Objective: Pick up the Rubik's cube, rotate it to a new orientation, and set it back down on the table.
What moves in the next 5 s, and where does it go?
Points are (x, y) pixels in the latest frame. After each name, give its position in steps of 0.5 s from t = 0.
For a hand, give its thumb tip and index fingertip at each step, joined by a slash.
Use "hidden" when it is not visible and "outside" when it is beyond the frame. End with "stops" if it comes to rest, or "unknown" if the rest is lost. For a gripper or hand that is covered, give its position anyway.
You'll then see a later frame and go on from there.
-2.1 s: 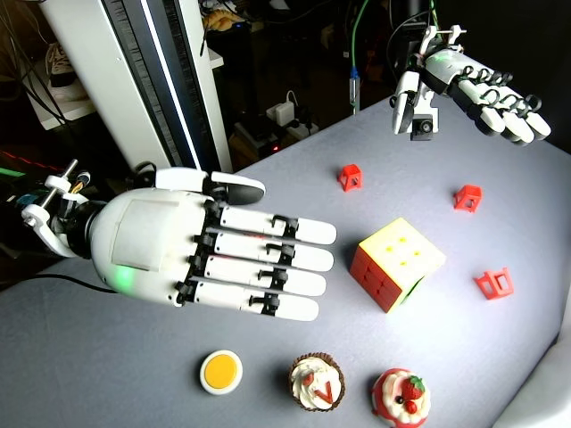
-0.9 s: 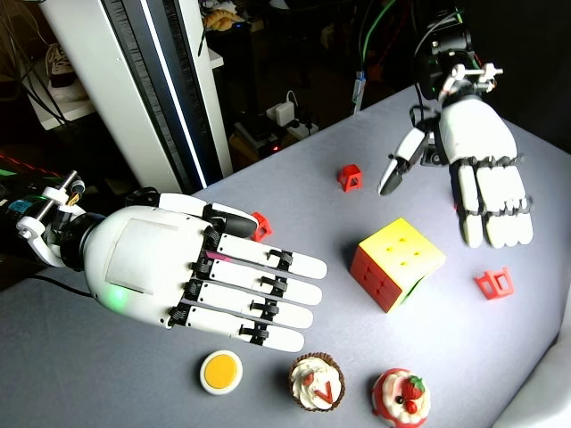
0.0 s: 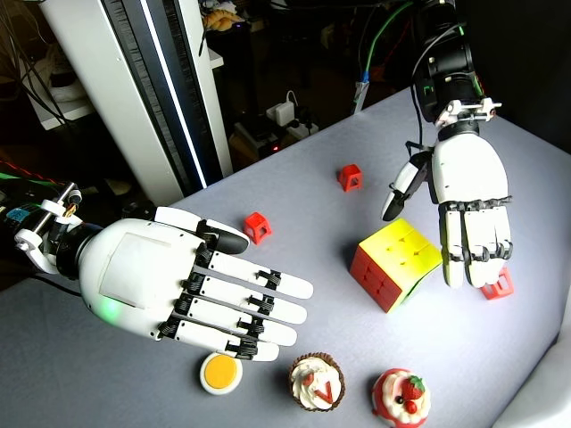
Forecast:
Rubik's cube: (396, 264) (396, 264) (396, 264) (397, 264) (397, 265) (391, 255) (385, 246) (384, 243) (387, 244) stops
left robot hand: (248, 244)/(312, 292) (250, 243)/(314, 291) (250, 243)/(314, 291) (249, 244)/(313, 292) (248, 245)/(312, 293) (251, 242)/(316, 284) (253, 239)/(319, 276) (254, 239)/(320, 273) (253, 240)/(318, 274) stops
right robot hand: (385, 220)/(455, 286) (379, 226)/(449, 293) (377, 233)/(438, 297) (377, 235)/(438, 297) (377, 237)/(437, 297) (365, 228)/(429, 281) (353, 218)/(422, 266) (357, 214)/(419, 261) (371, 214)/(419, 265) (386, 214)/(419, 268) (390, 213)/(427, 270)

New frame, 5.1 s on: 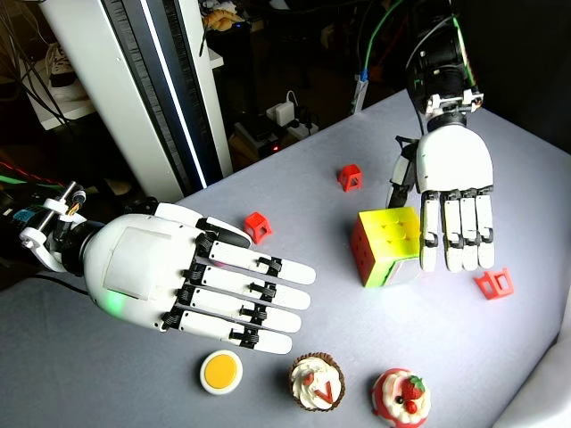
Rubik's cube: (390, 246) (390, 246) (390, 246) (390, 246) (390, 246) (393, 244) (398, 241) (404, 236) (403, 230) (404, 225) (410, 221)
left robot hand: (251, 243)/(315, 277) (250, 245)/(313, 281) (249, 246)/(312, 284) (248, 247)/(310, 285) (247, 249)/(310, 286) (247, 249)/(309, 286) (248, 246)/(310, 283) (255, 240)/(323, 269) (273, 246)/(356, 262) (299, 256)/(387, 270) (322, 238)/(406, 260)
right robot hand: (390, 213)/(428, 270) (380, 214)/(421, 276) (380, 214)/(423, 280) (381, 215)/(422, 286) (386, 217)/(419, 283) (390, 216)/(418, 273) (394, 211)/(423, 266) (395, 202)/(433, 256) (386, 197)/(434, 246) (384, 189)/(435, 235) (389, 185)/(441, 230)

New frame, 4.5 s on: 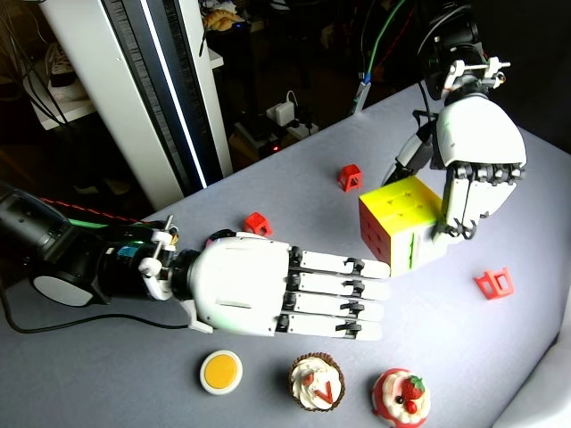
Rubik's cube: (403, 225) (410, 221) (418, 218) (411, 213) (411, 213) (415, 213) (420, 214) (421, 214) (422, 215) (413, 221) (403, 230)
left robot hand: (302, 256)/(390, 270) (324, 236)/(407, 259) (346, 217)/(425, 247) (349, 213)/(430, 247) (350, 208)/(420, 244) (340, 191)/(406, 218) (328, 169)/(390, 185) (318, 169)/(378, 180) (310, 162)/(384, 168) (300, 155)/(380, 158) (295, 161)/(374, 171)
right robot hand: (384, 188)/(434, 235) (390, 185)/(442, 229) (396, 181)/(449, 224) (385, 179)/(444, 220) (383, 179)/(442, 219) (387, 178)/(443, 219) (392, 178)/(446, 219) (393, 179)/(446, 220) (391, 181)/(446, 223) (384, 188)/(434, 234) (381, 197)/(429, 250)

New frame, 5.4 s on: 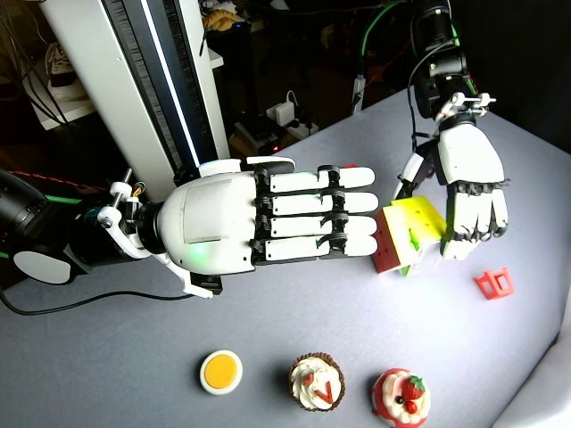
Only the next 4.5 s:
Rubik's cube: (410, 235) (411, 235) (416, 234) (410, 234) (404, 235) (396, 233) (390, 230) stops
left robot hand: (295, 165)/(374, 177) (294, 170)/(372, 181) (294, 169)/(372, 180) (294, 169)/(372, 179) (291, 177)/(361, 196) (290, 180)/(344, 206) (289, 182)/(348, 207) (286, 179)/(354, 199) (276, 164)/(353, 181) (267, 150)/(345, 169)
right robot hand: (393, 204)/(448, 257) (390, 202)/(440, 244) (371, 184)/(416, 224) (343, 169)/(379, 213) (342, 171)/(370, 214) (332, 169)/(364, 216) (327, 165)/(355, 212) (350, 154)/(395, 191) (374, 127)/(459, 144) (384, 112)/(487, 117)

